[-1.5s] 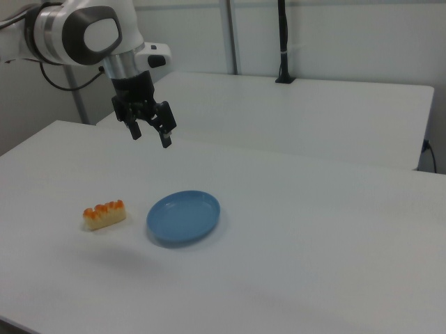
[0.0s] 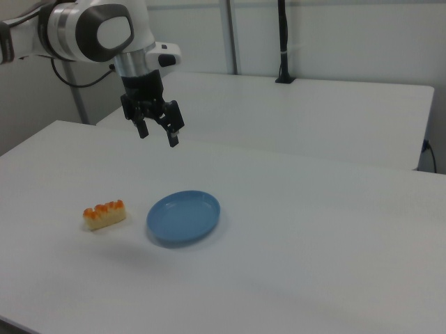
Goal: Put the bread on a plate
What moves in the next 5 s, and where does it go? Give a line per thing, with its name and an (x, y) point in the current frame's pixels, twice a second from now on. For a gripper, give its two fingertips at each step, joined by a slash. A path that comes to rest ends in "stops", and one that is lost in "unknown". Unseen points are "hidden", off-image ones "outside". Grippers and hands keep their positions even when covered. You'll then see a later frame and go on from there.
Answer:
orange-topped bread: (105, 215) (105, 215) (105, 215) (104, 215) (104, 215) (104, 215) (103, 211) (115, 205) (137, 199) (164, 199) (181, 204)
gripper: (173, 145)/(146, 138) (171, 148)/(144, 141) (153, 166)/(125, 160) (133, 186)/(114, 176) (118, 197)/(103, 185) (114, 215)/(101, 203) (108, 218)/(99, 210) (117, 202)/(110, 197) (144, 203)/(135, 198) (172, 202)/(163, 196) (188, 208)/(179, 201)

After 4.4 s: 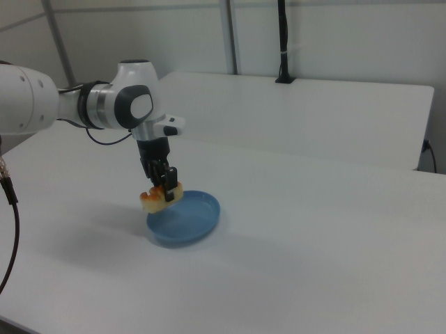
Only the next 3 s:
orange-topped bread: (162, 198) (178, 203) (183, 206) stops
gripper: (169, 201)/(160, 195) (185, 209)/(175, 203) (194, 210)/(178, 199) (199, 187)/(182, 177) (180, 145)/(153, 141) (164, 138)/(133, 134) unknown

